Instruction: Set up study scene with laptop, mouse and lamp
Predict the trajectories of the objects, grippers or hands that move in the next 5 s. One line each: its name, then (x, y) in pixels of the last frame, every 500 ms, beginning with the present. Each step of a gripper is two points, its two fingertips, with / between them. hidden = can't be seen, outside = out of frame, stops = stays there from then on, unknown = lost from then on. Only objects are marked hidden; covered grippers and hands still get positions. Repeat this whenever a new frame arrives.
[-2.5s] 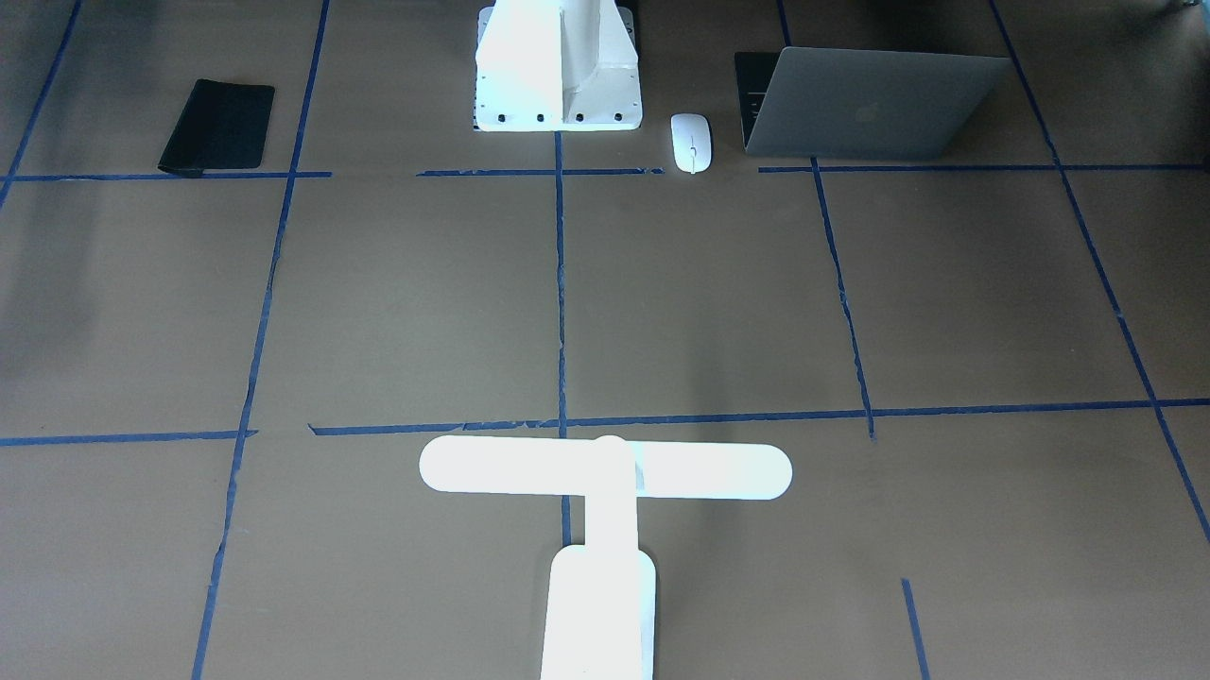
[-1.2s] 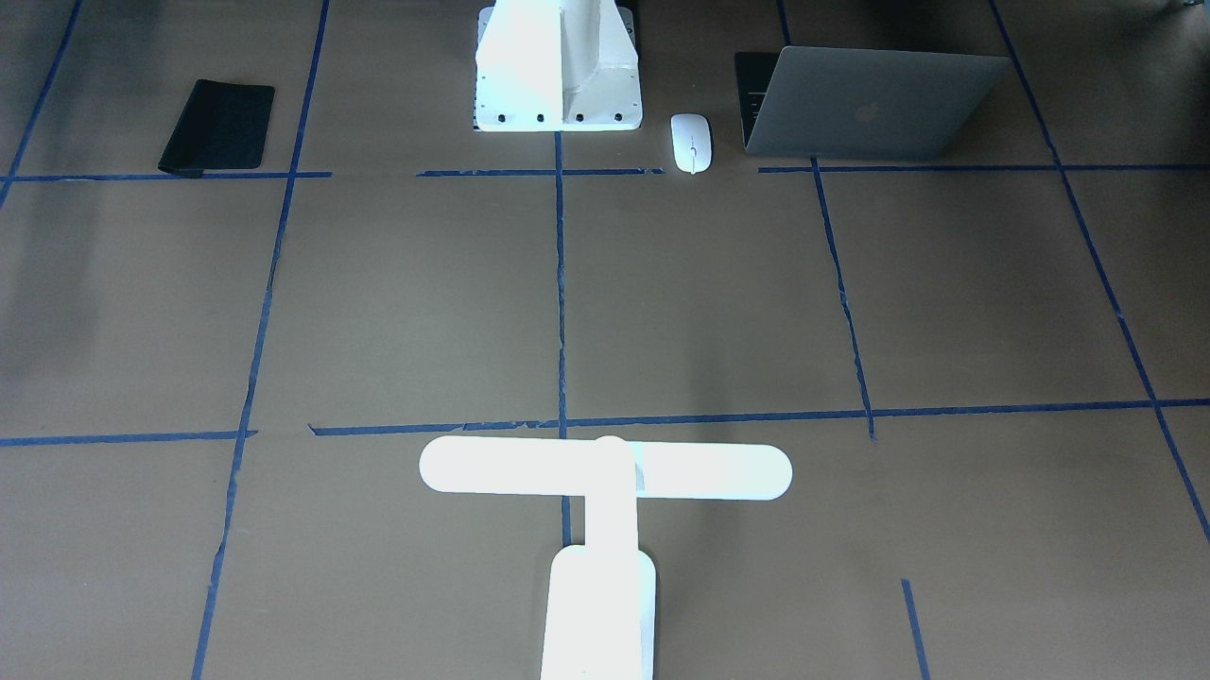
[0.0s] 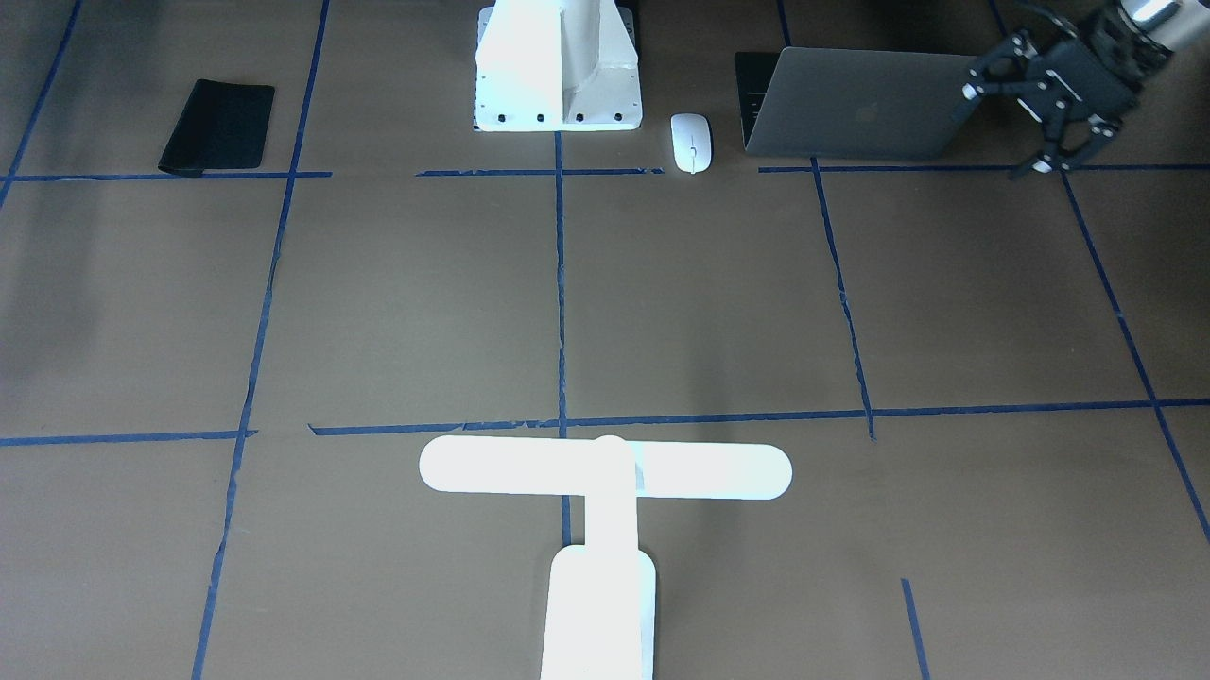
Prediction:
gray laptop: (864, 104) (864, 104) (864, 104) (864, 104) (864, 104) (869, 108) (877, 115) (907, 147) (858, 215) (809, 283) (757, 346)
robot's left gripper: (1016, 180)/(960, 126) (932, 103)/(895, 43) (921, 93)/(898, 33) (898, 94)/(883, 37) (885, 95)/(876, 59) (874, 83)/(873, 79) (896, 96)/(896, 92) (920, 117)/(920, 114) (876, 161)/(876, 158) (806, 249)/(805, 245) (751, 322)/(750, 319)

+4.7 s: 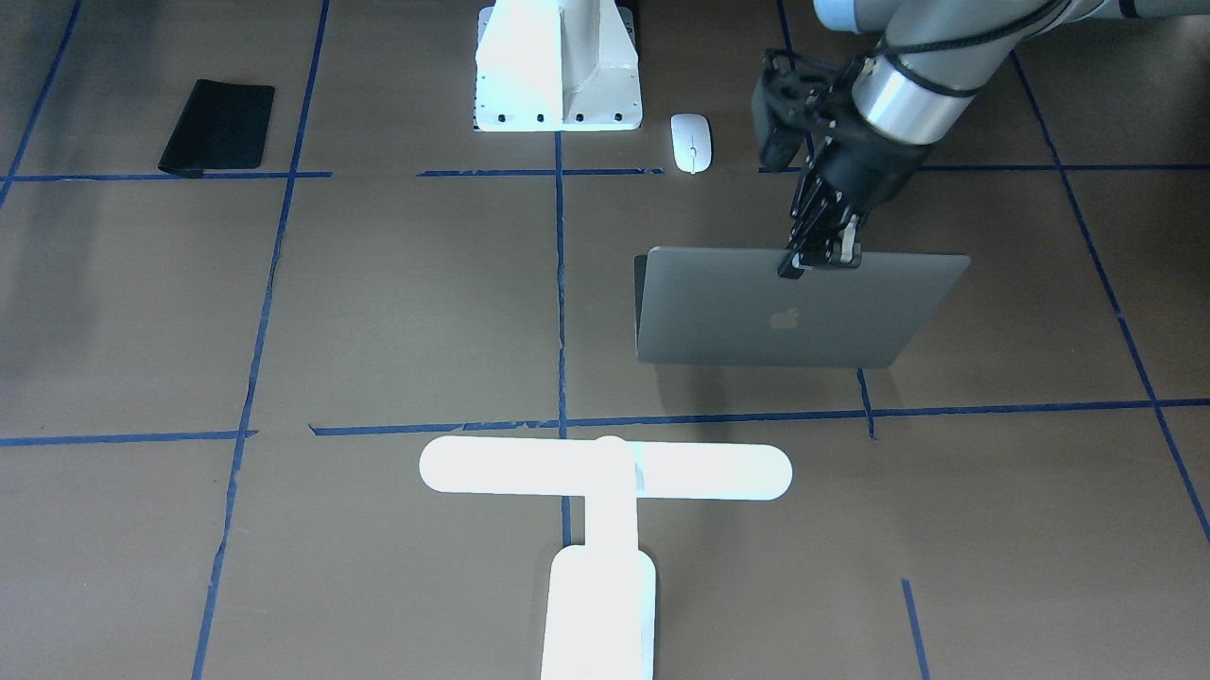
gray laptop: (792, 306) (739, 366) (701, 408) (693, 412) stops
robot's left gripper: (788, 275)/(788, 272) (730, 353)/(729, 349) (695, 422)/(695, 418) (685, 429)/(677, 407) (714, 385)/(691, 333) (806, 261)/(763, 201) (879, 199)/(811, 155) (934, 193)/(863, 172) (956, 216)/(884, 201) stops
robot's right gripper: outside outside outside outside outside outside outside (79, 198)/(11, 212) (166, 152)/(104, 161) (187, 137)/(126, 142) (197, 149)/(141, 155)

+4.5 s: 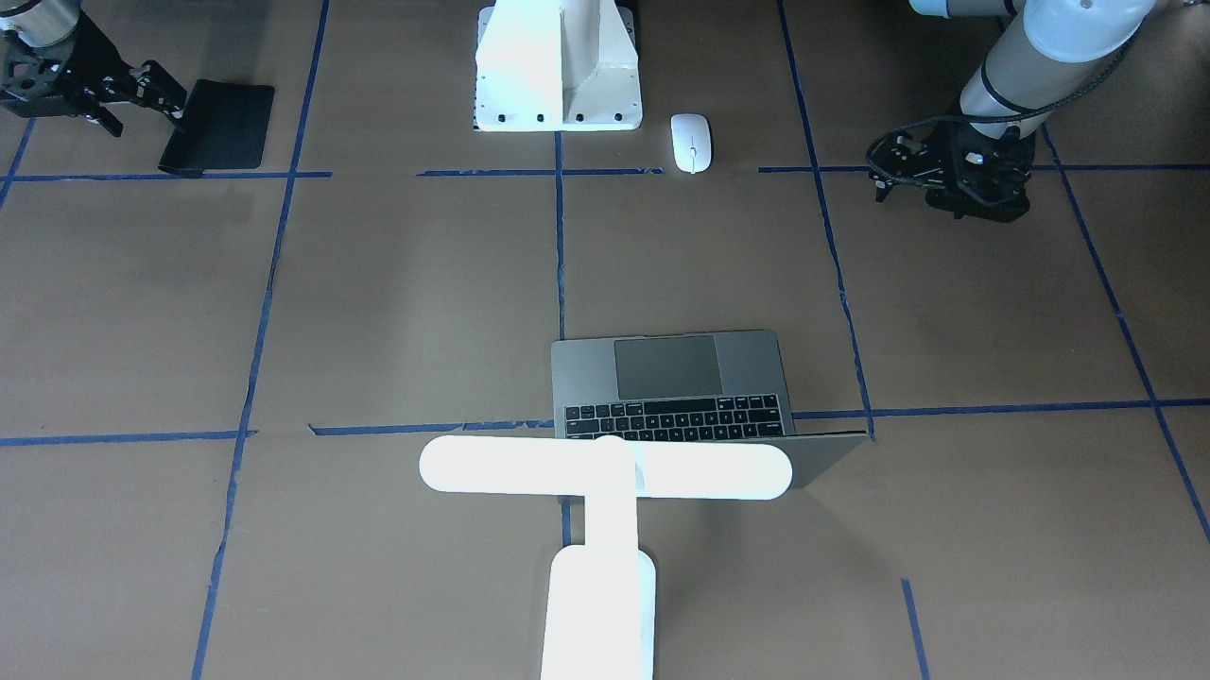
black mouse pad: (219, 127) (219, 127) (219, 127) (225, 128) (231, 130) (236, 132) (276, 173) (334, 244) (401, 331) (440, 381) (478, 431)
robot's right gripper: (187, 137)/(126, 142) (197, 149)/(141, 155) (194, 149)/(138, 155) (202, 150)/(156, 156) (195, 158)/(179, 159) (203, 158)/(202, 158) (239, 185)/(238, 185) (294, 249)/(293, 250) (354, 334)/(353, 334) (410, 423)/(409, 423) (438, 450)/(435, 449)

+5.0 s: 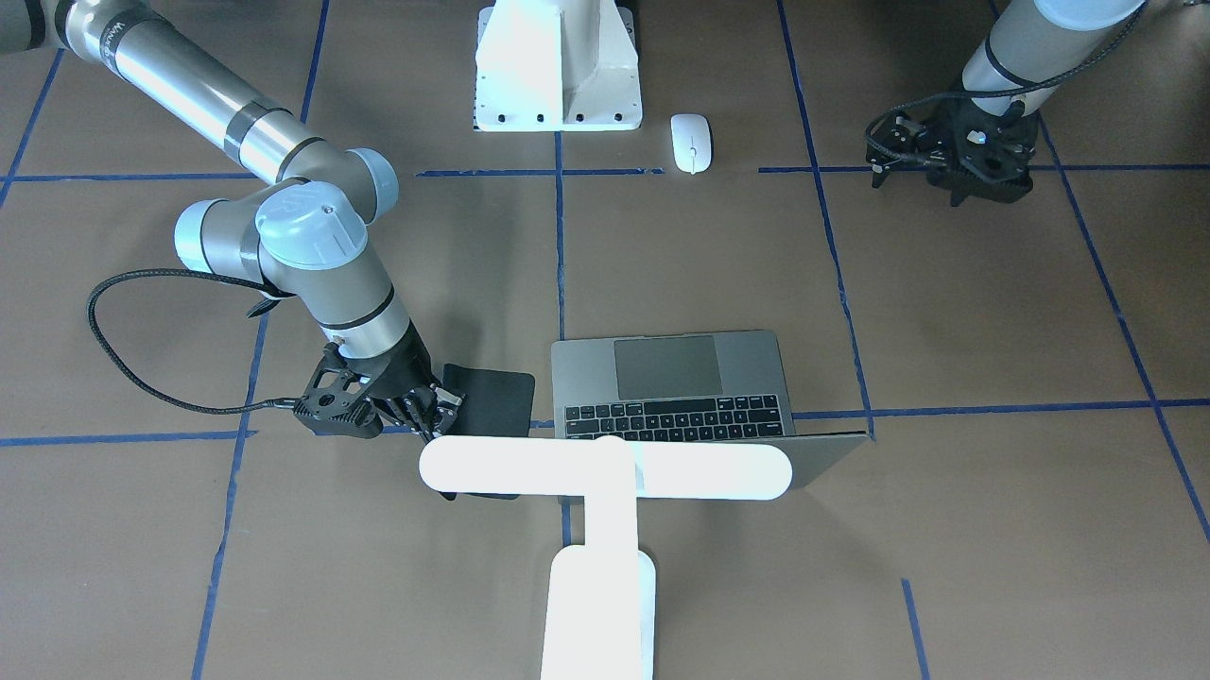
robot's left gripper: (951, 203)/(879, 187) (948, 203)/(875, 187) (908, 199)/(836, 185) (803, 184)/(737, 169) (759, 162)/(698, 150) (737, 142)/(680, 131) (722, 128)/(668, 120) (718, 129)/(664, 123) (718, 132)/(665, 128) (713, 137)/(661, 132) (702, 143)/(666, 140)
robot's right gripper: (438, 450)/(435, 449) (455, 440)/(423, 436) (407, 421)/(336, 416) (268, 392)/(186, 397) (67, 308)/outside outside outside stops

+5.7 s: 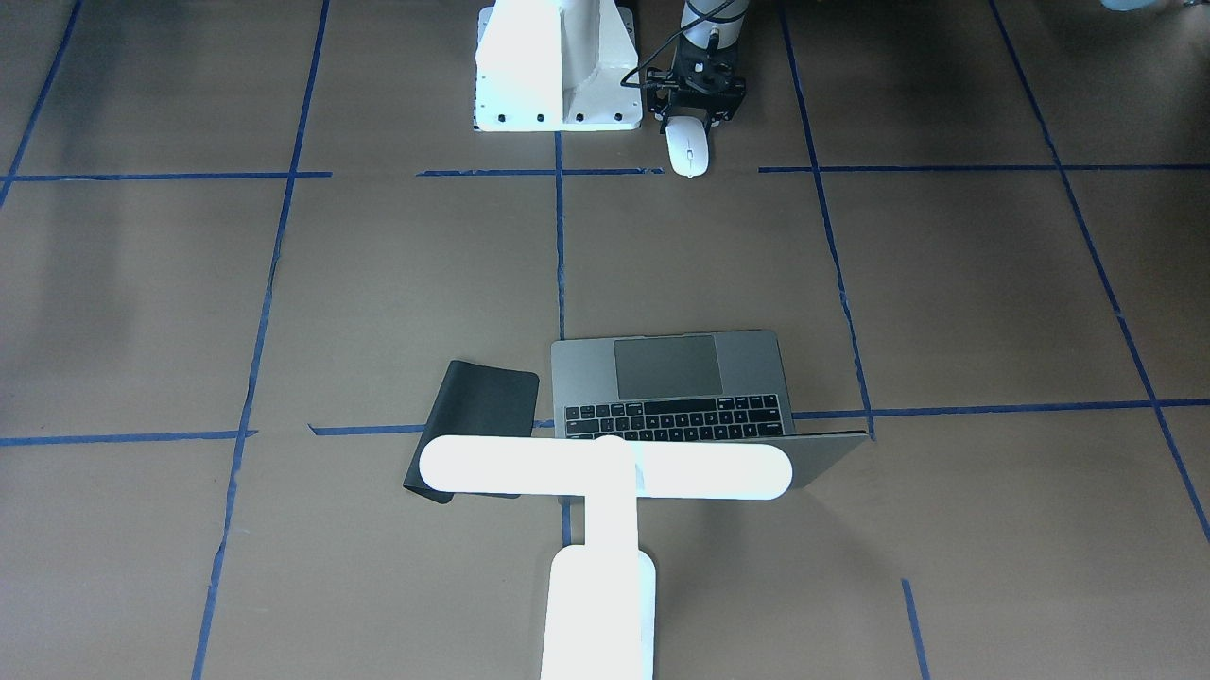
white computer mouse: (686, 145) (613, 205) (539, 265) (465, 325) (463, 376) (461, 427) stops
robot's left gripper: (700, 144)/(663, 140) (661, 153)/(622, 144) (576, 215)/(534, 205) (496, 308)/(450, 299) (471, 385)/(423, 379) (485, 419)/(439, 414) (494, 420)/(422, 413) (512, 401)/(437, 397) (607, 340)/(535, 333) (746, 312)/(676, 294) (938, 327)/(865, 298)

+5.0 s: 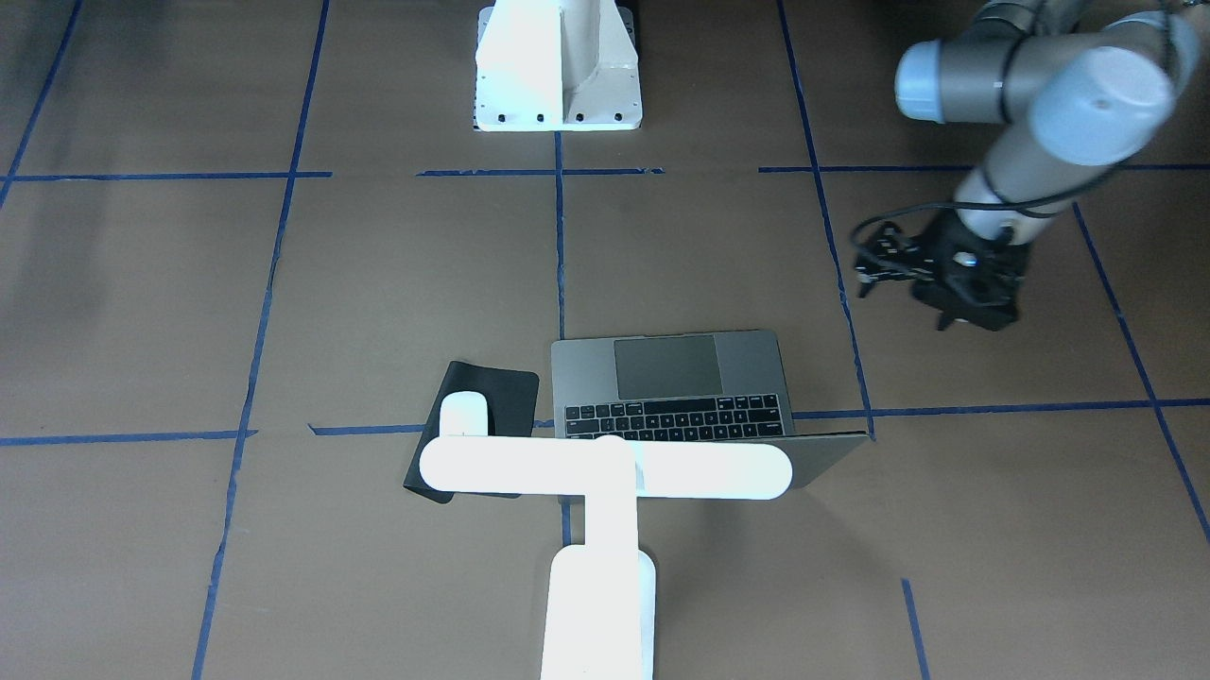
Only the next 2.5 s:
robot's left gripper: (938, 327)/(865, 298) (1154, 297)/(1076, 270) outside outside outside outside

